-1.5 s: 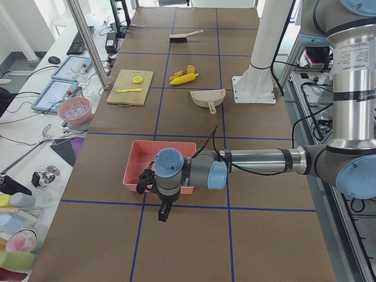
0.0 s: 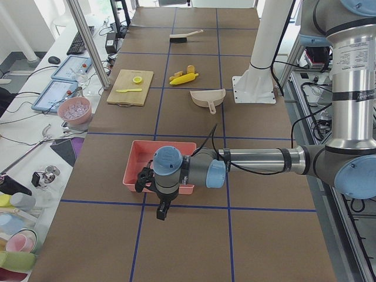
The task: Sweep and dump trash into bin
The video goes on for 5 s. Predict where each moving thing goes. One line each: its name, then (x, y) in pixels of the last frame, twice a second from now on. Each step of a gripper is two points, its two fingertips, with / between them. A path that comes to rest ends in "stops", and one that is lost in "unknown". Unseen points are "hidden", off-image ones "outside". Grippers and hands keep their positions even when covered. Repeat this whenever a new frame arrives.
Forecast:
hand brush with black bristles: (183, 37) (183, 37) (183, 37) (183, 37) (183, 37) (183, 37) (181, 35) (176, 31) (173, 28) stops
robot's left gripper: (164, 215)/(172, 194) (164, 215)/(171, 194) (164, 215)/(171, 194) (163, 214)/(171, 194) (157, 204)/(166, 184) (151, 170)/(160, 153) (149, 133)/(162, 120) (165, 112)/(180, 104) (179, 100)/(194, 94) (189, 97)/(203, 93) (195, 96)/(210, 95)
robot's right gripper: (190, 9)/(191, 3) (191, 13)/(190, 7) (190, 26)/(190, 20) (193, 34)/(193, 29) (196, 38)/(196, 32) (197, 40)/(197, 35) (196, 40)/(196, 38) (191, 35)/(191, 34) (188, 33)/(188, 32) stops

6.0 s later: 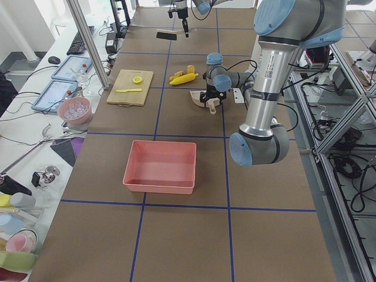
hand brush with black bristles: (172, 34) (173, 37) (175, 40) (177, 43) (181, 50) (183, 55) (184, 57) (184, 60) (186, 63) (187, 66) hidden
beige dustpan: (208, 99) (208, 99) (208, 99) (208, 98) (206, 98) (203, 97) (195, 96) (187, 95) (183, 93) (181, 91) (181, 90)
robot's left gripper: (206, 106)/(220, 104) (210, 107)/(223, 105) (210, 109)/(223, 107) (210, 109)/(222, 107) (213, 108)/(219, 107) (206, 107)/(211, 106) (198, 107)/(203, 106) (187, 105)/(191, 104) (183, 100)/(188, 100) stops
robot's right gripper: (188, 39)/(188, 38) (189, 39)/(188, 39) (190, 41)/(189, 40) (194, 46)/(194, 45) (198, 52)/(198, 51) (201, 55)/(200, 55) (201, 57)/(200, 56) (200, 59)/(200, 59) (203, 61)/(202, 61) (206, 64)/(205, 63) (206, 70)/(205, 69)

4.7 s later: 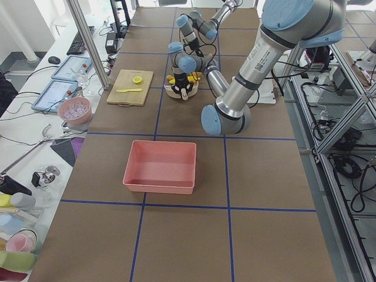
hand brush with black bristles: (188, 67) hidden hidden hidden hidden hidden hidden (195, 51) (199, 54) (207, 58) (214, 62)
toy ginger root: (173, 77) (173, 80) (172, 82) (172, 84) stops
robot's right gripper: (206, 66)/(205, 65) (206, 71)/(205, 70) (207, 75)/(206, 74) (209, 78)/(208, 77) (208, 74)/(207, 73) (207, 70)/(207, 69) (205, 64)/(205, 64) (207, 55)/(207, 54) (213, 58)/(215, 57) (222, 64)/(224, 62) (230, 66)/(232, 64)

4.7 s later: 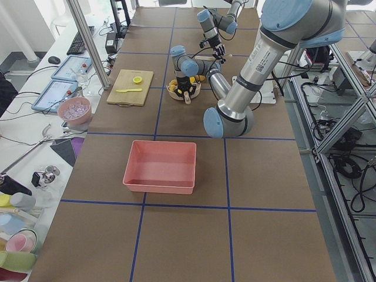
hand brush with black bristles: (209, 60) (216, 64) (222, 67) (215, 70) (208, 72) (204, 73) (202, 73) (201, 73) (195, 70) (187, 65) (179, 60)
beige dustpan: (183, 92) (184, 92) (184, 92) (185, 93) (186, 93) (186, 93) (186, 93) (186, 93) (186, 91) (185, 87) (183, 83)
yellow corn cob: (182, 85) (182, 85) (181, 85) (181, 85) (180, 84) (179, 84) (179, 84) (179, 84) (179, 82) (179, 78) (178, 73)
toy ginger root: (173, 85) (174, 85) (174, 85) (174, 85) (175, 85) (175, 85) (175, 85) (175, 85) (175, 83) (174, 79) (173, 76)
robot's right gripper: (224, 64)/(226, 63) (234, 67)/(236, 65) (236, 71)/(237, 69) (228, 74)/(229, 72) (222, 77)/(223, 75) (220, 81)/(221, 79) (220, 84)/(221, 82) (220, 80)/(221, 79) (211, 67)/(212, 66) (199, 57)/(200, 56) (196, 59)/(196, 58)

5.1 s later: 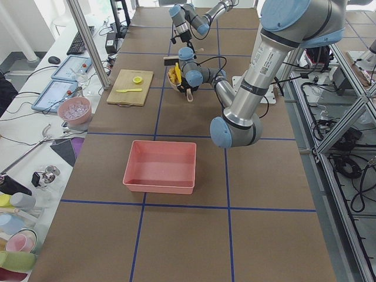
hand brush with black bristles: (177, 59) (180, 55) (180, 46) (180, 36) (181, 37) (181, 38) (181, 39) (180, 40) stops
beige dustpan: (183, 82) (172, 75) (161, 79) (151, 84) (152, 100) (154, 117) (158, 132) (172, 143) (186, 154) (198, 158) (203, 160)
yellow corn cob: (178, 73) (172, 65) (164, 71) (156, 78) (157, 92) (157, 107) (161, 120) (171, 133) (182, 145) (192, 150) (187, 162)
toy ginger root: (173, 75) (164, 67) (156, 72) (148, 79) (148, 97) (149, 115) (152, 132) (165, 145) (177, 158) (187, 161) (182, 171)
toy potato: hidden hidden hidden hidden hidden hidden hidden hidden (194, 144) (203, 146) (199, 149)
robot's left gripper: (186, 95)/(191, 95) (178, 90)/(183, 89) (166, 90)/(172, 90) (161, 101)/(167, 99) (163, 114)/(169, 112) (168, 131)/(173, 126) (183, 149)/(188, 143) (200, 157)/(203, 151) (211, 160)/(213, 153) (222, 160)/(223, 153) (227, 160)/(229, 154)
robot's right gripper: (196, 60)/(196, 59) (195, 59)/(194, 59) (188, 46)/(188, 45) (196, 39)/(196, 38) (200, 38)/(200, 36) (196, 40)/(196, 38) (196, 41)/(196, 40) (195, 43)/(195, 42) stops

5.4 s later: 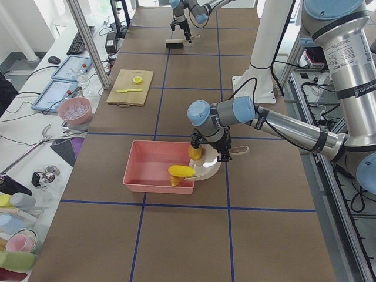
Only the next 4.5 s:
beige dustpan: (207, 161) (207, 155) (206, 148) (195, 145) (184, 142) (175, 129) (167, 111) (169, 100) (173, 98) (175, 99)
yellow corn cob: (182, 171) (163, 171) (145, 171) stops
toy potato: (195, 152) (170, 153) (147, 155) stops
robot's left gripper: (230, 159)/(231, 153) (229, 152)/(230, 146) (228, 142)/(228, 136) (229, 142)/(229, 136) (214, 143)/(215, 137) (190, 136)/(194, 131) (181, 124)/(187, 121) (180, 115)/(186, 113) (178, 114)/(183, 114) (173, 118)/(178, 118)
robot's right gripper: (191, 44)/(191, 38) (180, 30)/(181, 25) (184, 14)/(184, 9) (193, 9)/(193, 4) (193, 9)/(193, 3) stops

